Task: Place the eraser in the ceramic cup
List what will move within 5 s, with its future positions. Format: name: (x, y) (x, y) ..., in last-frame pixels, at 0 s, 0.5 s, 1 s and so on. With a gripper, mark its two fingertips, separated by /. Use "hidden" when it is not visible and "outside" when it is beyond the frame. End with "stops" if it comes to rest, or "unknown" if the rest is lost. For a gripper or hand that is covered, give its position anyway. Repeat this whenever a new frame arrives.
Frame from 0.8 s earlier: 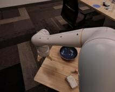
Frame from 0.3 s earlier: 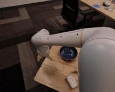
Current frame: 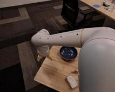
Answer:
robot's right gripper: (40, 60)/(51, 59) (40, 60)/(51, 59) (40, 60)/(51, 59) (40, 60)/(51, 59) (46, 61)/(57, 61) (59, 60)/(70, 61) (67, 62)/(80, 65) (77, 65)/(90, 70) (85, 71)/(99, 80) (86, 72)/(99, 80) (85, 73)/(97, 81)

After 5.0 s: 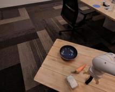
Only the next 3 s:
black eraser: (90, 79) (89, 79) (97, 71) (102, 66) (110, 54) (110, 54) (111, 54)
robot's right gripper: (85, 73)/(97, 81) (91, 76)/(92, 77) (103, 63)/(104, 64) (104, 61)/(105, 62) (111, 50)/(112, 51) (112, 50)/(114, 51) (108, 50)/outside

